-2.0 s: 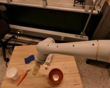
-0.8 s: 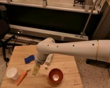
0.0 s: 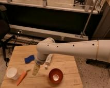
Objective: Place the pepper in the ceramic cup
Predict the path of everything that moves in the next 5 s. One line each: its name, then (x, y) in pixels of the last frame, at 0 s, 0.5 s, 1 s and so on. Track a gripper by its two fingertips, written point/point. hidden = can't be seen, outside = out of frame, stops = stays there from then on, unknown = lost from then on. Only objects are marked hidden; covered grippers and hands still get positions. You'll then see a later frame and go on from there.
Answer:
robot's right gripper: (34, 74)/(37, 60) (34, 72)/(36, 59) (28, 71)/(26, 58) (25, 75)/(21, 62) (24, 79)/(19, 68) (24, 81)/(19, 69) (24, 81)/(18, 70) (24, 82)/(19, 72) (26, 80)/(21, 70) (23, 79)/(18, 72) (24, 80)/(19, 74)

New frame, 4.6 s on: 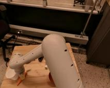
orange pepper: (22, 78) (22, 78) (22, 78) (24, 75) (25, 72) (25, 70) (22, 69) (19, 68) (14, 70) (12, 70) (12, 68)
robot's right gripper: (22, 79)/(18, 72) (24, 80)/(20, 74) (24, 79)/(22, 76) (24, 78)/(24, 77) (26, 74)/(26, 73) (25, 69)/(25, 68) (23, 68)/(22, 67) (21, 65)/(20, 65) (15, 69)/(14, 68) (12, 69)/(12, 69) (13, 66)/(13, 66)

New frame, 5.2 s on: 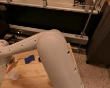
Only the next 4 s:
orange pepper: (12, 67) (13, 66) (15, 66) (12, 67) (11, 68) (11, 69) (12, 69) (12, 69) (12, 70)
robot's right gripper: (12, 65)/(11, 65) (12, 67)/(11, 67) (15, 65)/(14, 65) (9, 65)/(8, 65) (10, 66)/(9, 65) (11, 67)/(9, 67) (15, 68)/(6, 67) (18, 68)/(4, 67) (18, 69)/(4, 67)

